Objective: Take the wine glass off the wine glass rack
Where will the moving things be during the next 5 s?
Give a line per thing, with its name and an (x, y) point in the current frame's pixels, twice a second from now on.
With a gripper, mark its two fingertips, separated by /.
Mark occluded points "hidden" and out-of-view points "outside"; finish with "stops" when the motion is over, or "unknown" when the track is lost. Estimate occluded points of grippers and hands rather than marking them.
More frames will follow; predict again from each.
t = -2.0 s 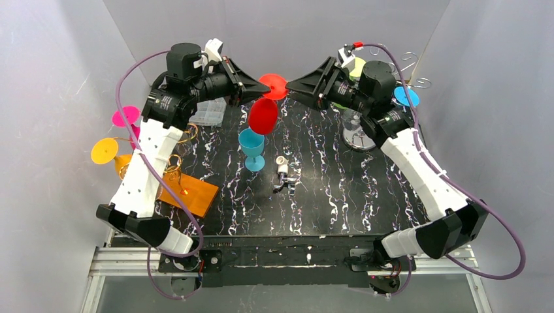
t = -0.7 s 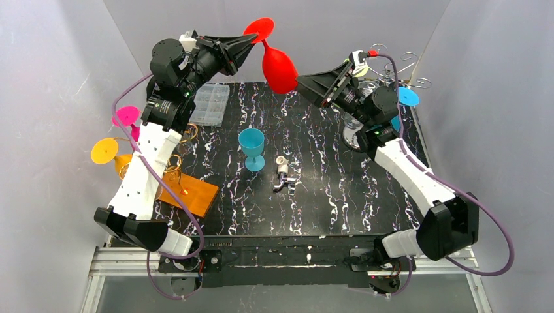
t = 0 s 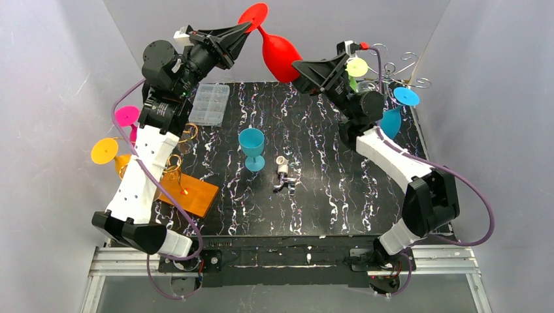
red wine glass: (276, 49) (282, 52) (291, 50) (296, 68) (285, 109) (281, 129) (278, 134) (276, 135) (272, 135) stops
robot's left gripper: (251, 23)/(251, 23) (249, 30)/(246, 25) (256, 57)/(243, 27) (242, 94)/(251, 79) (220, 138)/(237, 136) (207, 144)/(228, 143) (203, 144)/(226, 143) (203, 144)/(226, 141) (204, 143)/(227, 140) (202, 142)/(226, 138) (192, 133)/(217, 127)
robot's right gripper: (294, 62)/(283, 66) (292, 59)/(292, 59) (294, 56)/(294, 56) (294, 66)/(295, 66) (275, 116)/(275, 116) (271, 132)/(272, 132) (271, 138)/(271, 138) (265, 137)/(273, 136) (262, 130)/(274, 128) (260, 124)/(275, 122) (257, 117)/(277, 115)

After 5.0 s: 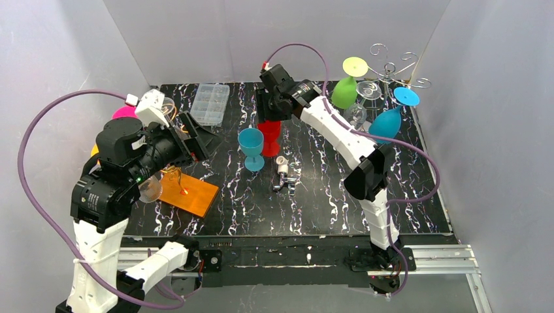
robot's left gripper: (200, 141)/(224, 136) (159, 111)/(191, 101) (155, 96)/(188, 89) (143, 102)/(174, 92) (142, 108)/(171, 98) (148, 108)/(172, 99) (152, 107)/(174, 99) (153, 106)/(174, 99) (154, 106)/(174, 99) (153, 110)/(176, 101) (155, 111)/(175, 104)
robot's right gripper: (259, 121)/(275, 119) (258, 108)/(283, 105) (264, 114)/(289, 111) stops

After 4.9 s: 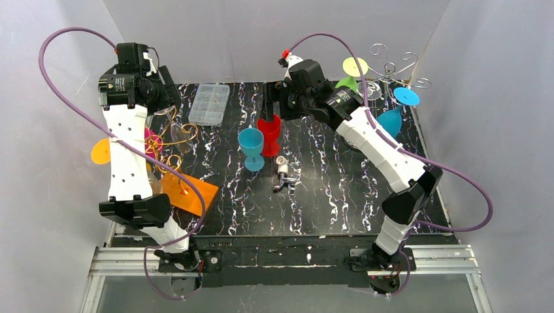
clear flute glass: (176, 131) (177, 130) (177, 130) (177, 131) (175, 134) (167, 128) (163, 120) (172, 115) (195, 111) (221, 112) (236, 118)
robot's left gripper: (155, 110)/(175, 103) (158, 108)/(178, 102) (158, 108)/(179, 101) (160, 111)/(180, 105) (149, 114)/(171, 107) (142, 106)/(164, 99) (143, 99)/(164, 92) (152, 90)/(173, 83) (178, 85)/(199, 80) (207, 88)/(226, 84) (224, 95)/(243, 92)
robot's right gripper: (260, 115)/(285, 111) (260, 115)/(285, 111) (260, 115)/(285, 111) (260, 115)/(285, 111) (260, 115)/(285, 111) (260, 114)/(284, 110) (260, 114)/(284, 110) (259, 114)/(284, 109) (252, 120)/(276, 110) (238, 129)/(260, 113) (230, 125)/(248, 109)

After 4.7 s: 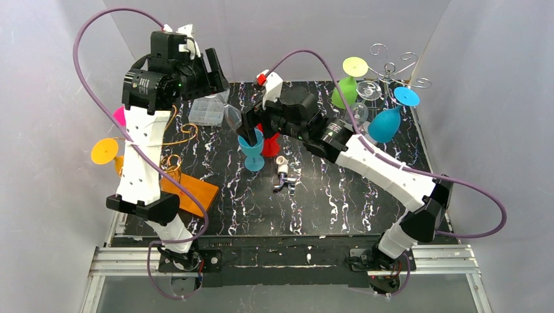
clear flute glass: (232, 113) (239, 121) (245, 127) (249, 130) (254, 130) (269, 123) (292, 99) (306, 95) (308, 92) (307, 93) (311, 95)
robot's left gripper: (208, 89)/(228, 85) (224, 96)/(243, 92) (230, 99)/(248, 95) (233, 100)/(251, 95) (233, 97)/(257, 90) (233, 81)/(258, 77) (253, 98)/(278, 119) (277, 106)/(297, 132) (276, 99)/(292, 118) (289, 105)/(297, 114) (294, 102)/(296, 104)
robot's right gripper: (237, 129)/(259, 113) (230, 124)/(247, 109) (232, 117)/(242, 108) (239, 111)/(241, 109) (240, 112)/(243, 110) (263, 93)/(266, 92) (301, 65)/(303, 66) (308, 69)/(309, 71) (311, 64)/(312, 67) (313, 68)/(314, 70) (320, 70)/(320, 72)

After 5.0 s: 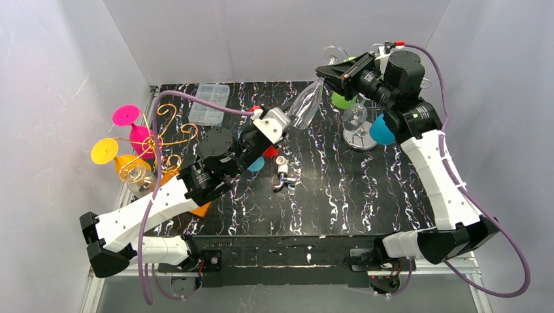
clear flute glass: (312, 95) (312, 93) (311, 91) (303, 89) (283, 94) (268, 140) (260, 165) (259, 172) stops
robot's left gripper: (294, 104)/(298, 108) (295, 99)/(297, 100) (291, 96)/(292, 97) (282, 92)/(283, 92) (252, 93)/(253, 93) (250, 144)/(251, 144) (251, 165)/(252, 165) (252, 167)/(253, 168) (252, 166)/(253, 167) (248, 163)/(255, 166) (246, 153)/(263, 161)
robot's right gripper: (318, 69)/(318, 71) (325, 70)/(325, 73) (323, 71)/(324, 81) (321, 66)/(327, 87) (326, 61)/(342, 75) (317, 79)/(338, 90) stops

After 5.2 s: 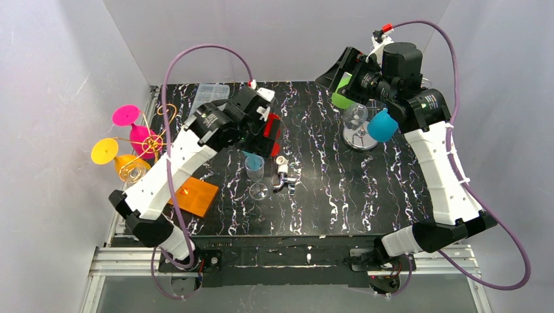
robot's left gripper: (246, 141)/(269, 151) (224, 117)/(255, 125) (146, 112)/(183, 108) (108, 119)/(142, 105) (112, 115)/(143, 102) (110, 121)/(138, 106) (114, 119)/(140, 106) stops
robot's right gripper: (316, 80)/(338, 90) (300, 89)/(323, 95) (288, 99)/(312, 102) (284, 119)/(307, 119) (284, 135)/(307, 134) (281, 138)/(303, 135) (281, 140)/(303, 137) stops

